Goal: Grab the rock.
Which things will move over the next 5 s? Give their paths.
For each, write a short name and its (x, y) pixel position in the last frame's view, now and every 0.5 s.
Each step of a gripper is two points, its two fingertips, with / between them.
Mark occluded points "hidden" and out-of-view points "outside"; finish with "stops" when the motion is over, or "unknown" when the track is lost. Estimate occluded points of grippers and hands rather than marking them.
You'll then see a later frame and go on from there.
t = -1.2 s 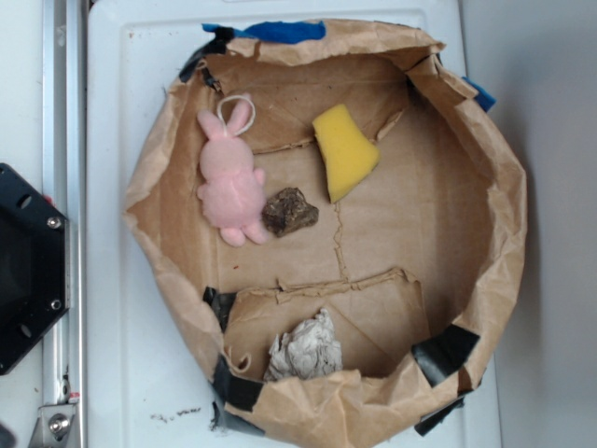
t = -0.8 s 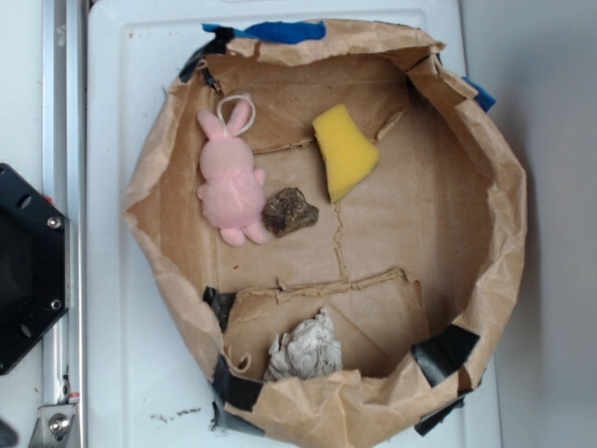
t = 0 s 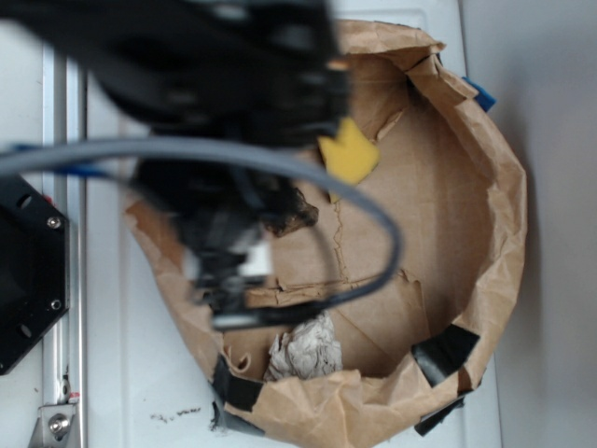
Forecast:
robot's right gripper: (227, 107)/(238, 242) (308, 129)/(312, 261) (309, 128)/(312, 260) (284, 184)/(287, 292) (273, 178)/(279, 275) (303, 143)/(313, 232) (333, 142)/(342, 225) (333, 159)/(339, 243) (317, 178)/(317, 265) (312, 183)/(310, 270) (309, 176)/(309, 261)

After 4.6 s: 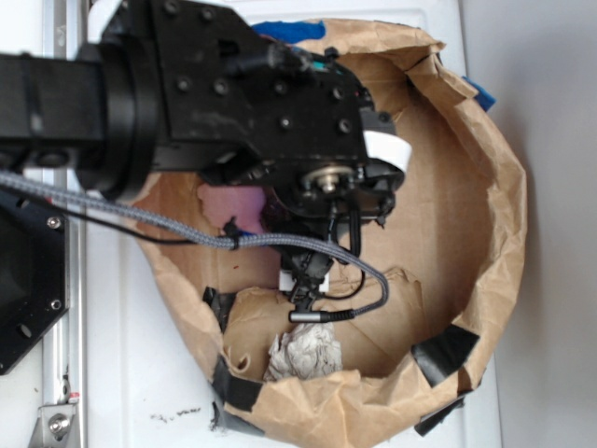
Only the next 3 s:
robot's right gripper: (313, 182)/(312, 269) (304, 174)/(303, 259) (289, 172)/(291, 252) (288, 180)/(290, 259) (292, 188)/(293, 265) (292, 197)/(294, 260) (279, 201)/(282, 266)

